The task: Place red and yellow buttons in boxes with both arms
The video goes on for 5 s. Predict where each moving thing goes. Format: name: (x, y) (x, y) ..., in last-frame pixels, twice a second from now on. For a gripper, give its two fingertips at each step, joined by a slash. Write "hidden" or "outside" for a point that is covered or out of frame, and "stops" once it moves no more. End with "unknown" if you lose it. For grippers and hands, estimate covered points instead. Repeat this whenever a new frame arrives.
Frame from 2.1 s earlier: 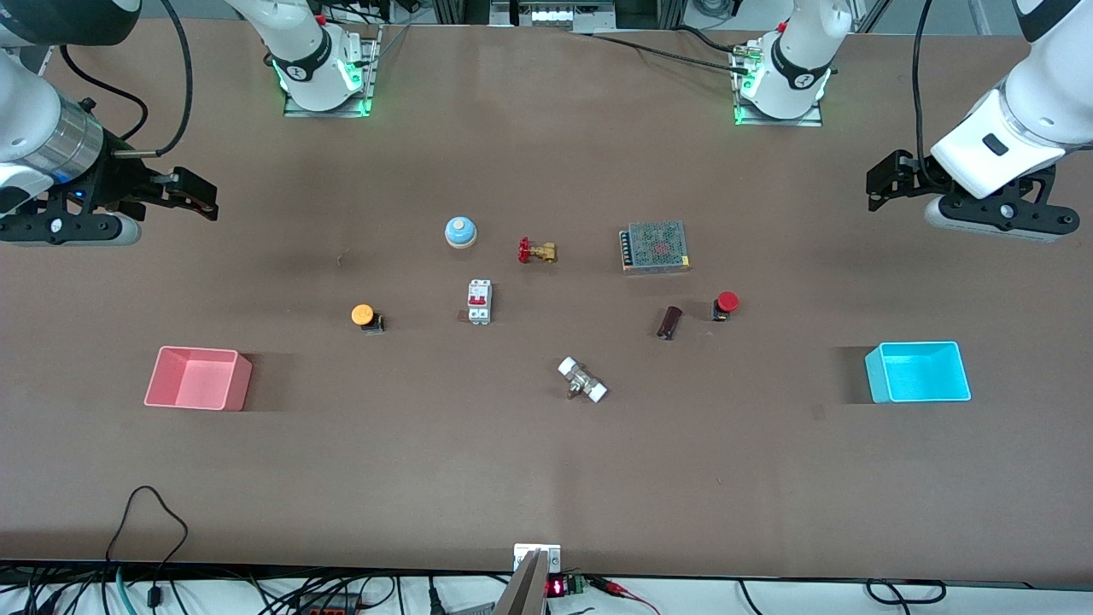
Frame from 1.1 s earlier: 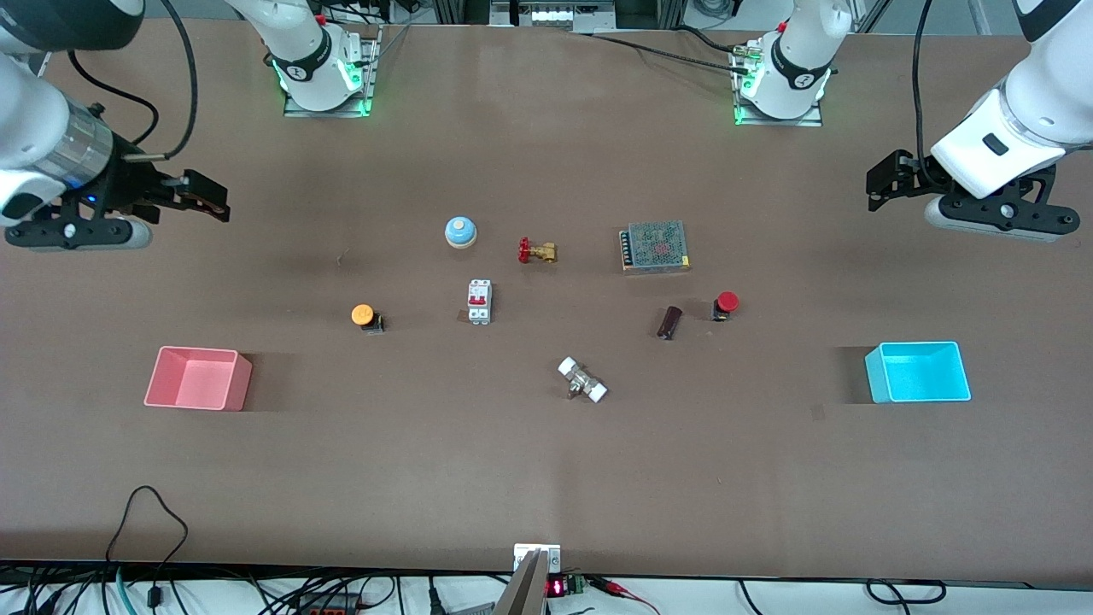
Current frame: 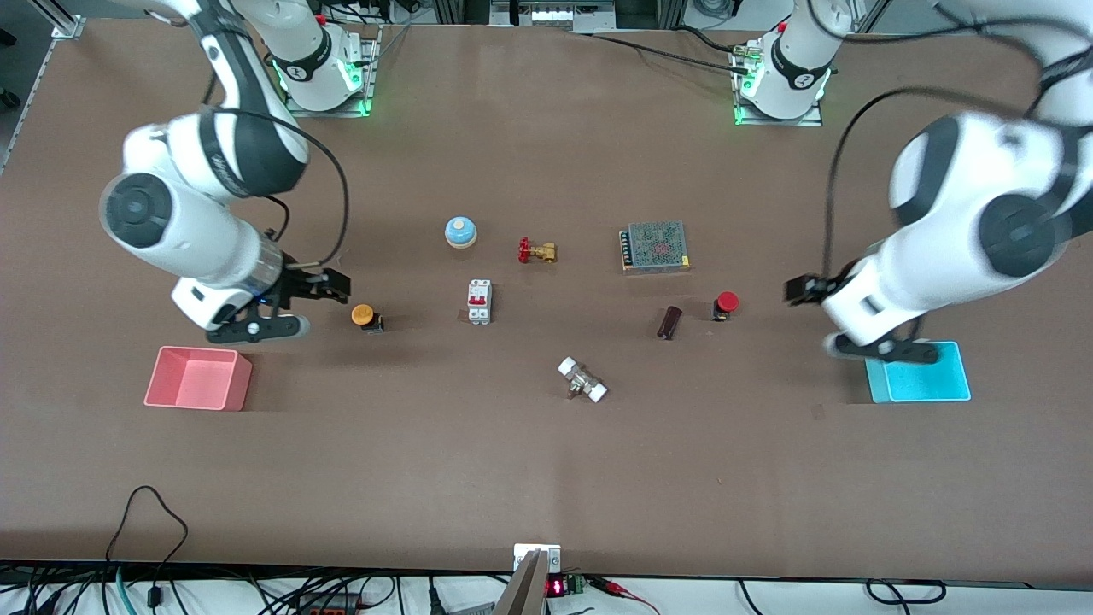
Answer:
yellow push button: (367, 318) (367, 318) (367, 318) (367, 318) (367, 318) (340, 317) (281, 316) (206, 336) (191, 360) (190, 366) (192, 369)
robot's left gripper: (793, 300)/(852, 306) (734, 318)/(784, 321) (706, 311)/(751, 312) (702, 303)/(745, 305) (699, 308)/(736, 311) (707, 310)/(724, 311) (730, 323)/(747, 325) (837, 344)/(858, 346) (919, 366)/(939, 367) (907, 374)/(926, 374) (906, 370)/(924, 370)
robot's right gripper: (290, 305)/(343, 299) (326, 313)/(374, 306) (343, 318)/(388, 312) (345, 320)/(389, 313) (361, 320)/(382, 317) (361, 322)/(380, 319) (288, 316)/(311, 313) (187, 339)/(210, 336) (186, 365)/(207, 363) stops

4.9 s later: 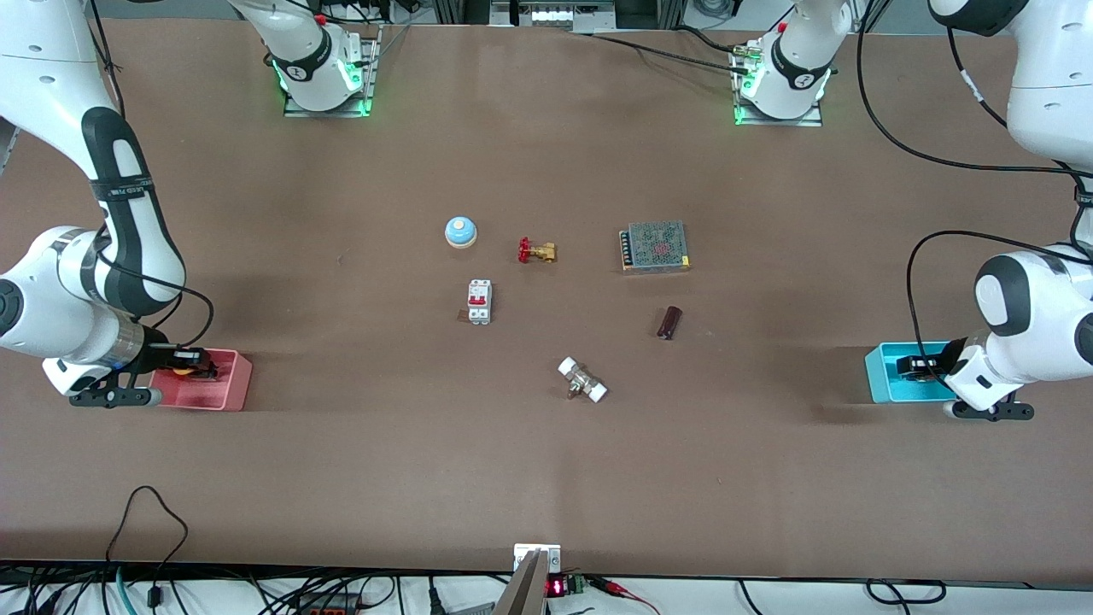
robot's left gripper: (905, 371)/(923, 371) (901, 372)/(918, 372) (894, 372)/(928, 373) (905, 367)/(951, 369) (911, 328)/(967, 333) (888, 276)/(952, 288) (887, 263)/(955, 276) (897, 225)/(966, 233) (884, 217)/(953, 226) stops
robot's right gripper: (188, 367)/(207, 367) (192, 369)/(211, 369) (187, 369)/(216, 368) (179, 369)/(219, 367) (174, 373)/(219, 370) (175, 372)/(220, 369) (178, 372)/(223, 370) (177, 373)/(221, 370) (172, 377)/(217, 375) (169, 379)/(215, 376) (161, 386)/(208, 383)

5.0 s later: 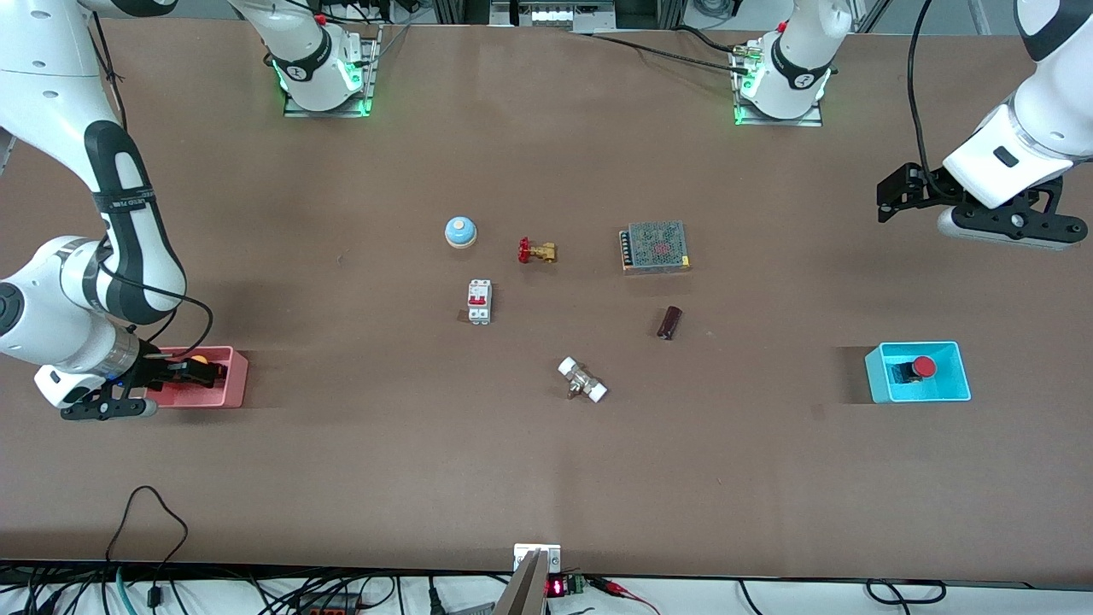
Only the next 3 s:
robot's right gripper: (161, 385)/(209, 382) (153, 382)/(204, 376) (102, 310)/(167, 296) (104, 240)/(176, 222) (128, 231)/(197, 218) stops

